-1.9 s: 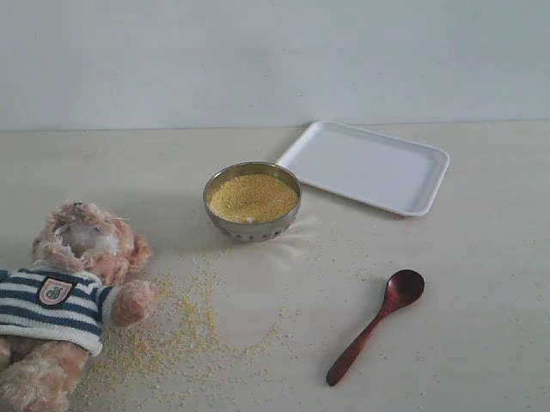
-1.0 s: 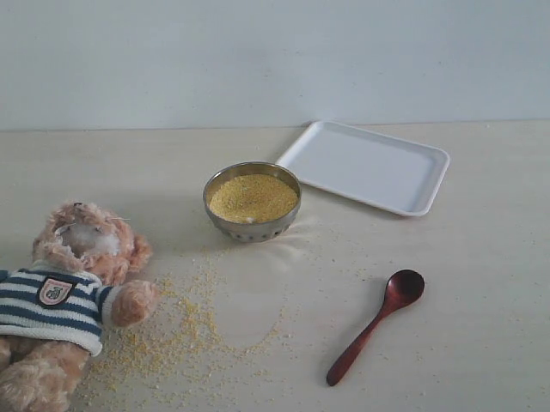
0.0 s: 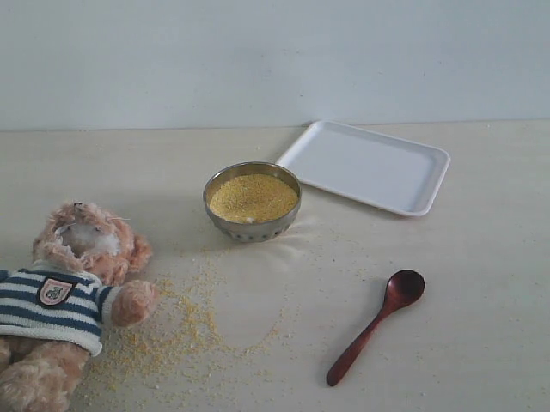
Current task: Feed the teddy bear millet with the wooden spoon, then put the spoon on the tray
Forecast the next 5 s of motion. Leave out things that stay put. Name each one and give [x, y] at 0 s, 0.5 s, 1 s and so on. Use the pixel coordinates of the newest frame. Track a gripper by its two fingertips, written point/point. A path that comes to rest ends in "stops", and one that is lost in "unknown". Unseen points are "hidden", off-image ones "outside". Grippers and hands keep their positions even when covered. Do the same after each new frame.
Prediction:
left gripper: outside outside outside outside outside outside outside [6, 284]/[1, 276] [27, 291]/[9, 276] [48, 299]/[23, 277] [36, 293]/[15, 276]

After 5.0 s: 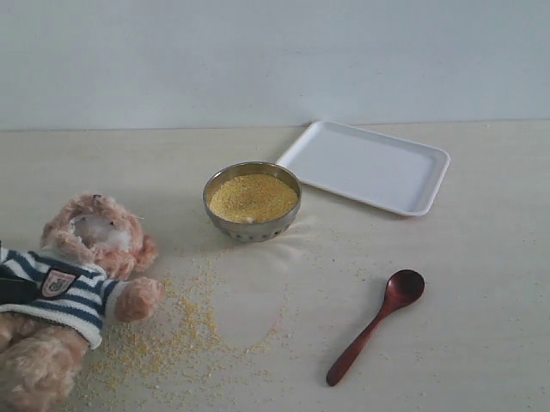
teddy bear in striped sweater: [68, 300] [72, 303] [64, 314] stops
left gripper: [37, 292]/[15, 275] [28, 306]/[15, 293] [12, 328]/[3, 317] stops
right gripper: outside outside outside outside outside outside outside outside outside [437, 365]/[460, 354] [471, 365]/[498, 363]

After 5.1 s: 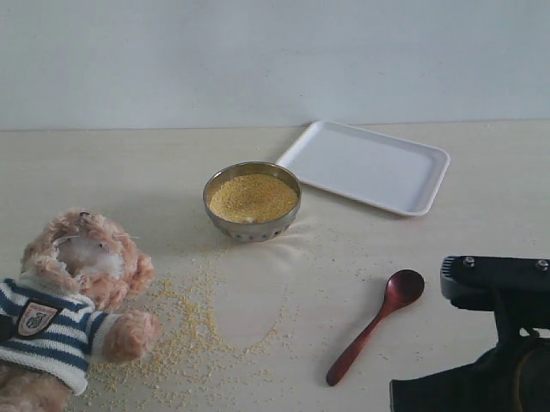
dark red wooden spoon: [378, 323] [378, 323] hidden hidden hidden hidden hidden hidden hidden [301, 183] [290, 195]
right gripper: [480, 365]/[507, 365] [405, 354]/[470, 360] [323, 331]/[389, 344] [333, 335]/[379, 347] [348, 338]/[370, 347] [352, 332]/[366, 334] [335, 207]/[341, 197] [306, 184]/[309, 172] [295, 191]/[297, 180] [313, 191]/[315, 180] [304, 204]/[307, 194]

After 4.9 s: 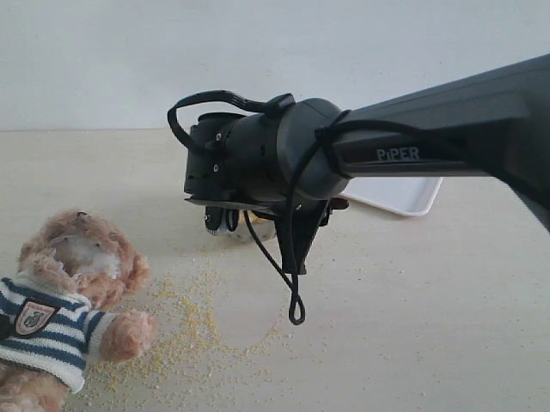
dark red wooden spoon: [290, 193] [288, 202] [291, 206] [285, 202] [295, 186] [282, 195] [275, 206] [270, 212] [266, 205] [260, 188] [237, 206]
right gripper: [304, 202]/[307, 191] [303, 212]/[306, 202] [308, 218]/[313, 207] [304, 215]/[309, 204] [315, 197]/[319, 186] [303, 208]/[308, 197] [296, 223]/[302, 212] [292, 234]/[300, 224] [287, 231]/[296, 222] [280, 214]/[290, 206] [263, 237]/[274, 227]

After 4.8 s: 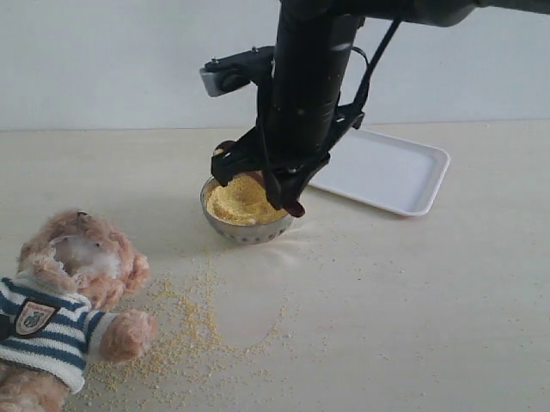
dark red wooden spoon: [257, 178] [208, 249] [153, 266] [120, 268] hidden hidden hidden [218, 214] [341, 190] [329, 181] [316, 172]
right gripper: [276, 204]/[286, 197] [243, 286]/[256, 272] [192, 302]/[206, 287] [152, 299]/[166, 284] [136, 295]/[149, 279] [121, 290]/[131, 273] [148, 274]/[156, 257] [244, 243]/[254, 228] [370, 223]/[380, 209] [354, 204]/[361, 191] [339, 185]/[342, 173]

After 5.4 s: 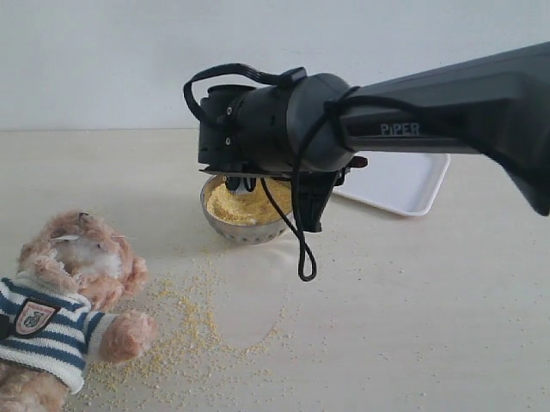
dark red wooden spoon: [306, 165] [297, 175] [287, 185] [274, 195] [270, 204] [262, 208] [254, 213] [261, 221] [271, 213] [273, 213] [271, 199]
right gripper: [327, 169]/[327, 158] [317, 180]/[317, 169] [306, 190]/[307, 180] [294, 202]/[295, 192] [290, 216]/[293, 205] [282, 223]/[286, 212] [274, 231]/[279, 220] [282, 241]/[288, 230] [293, 235]/[300, 224] [298, 239]/[308, 227] [293, 229]/[303, 219]

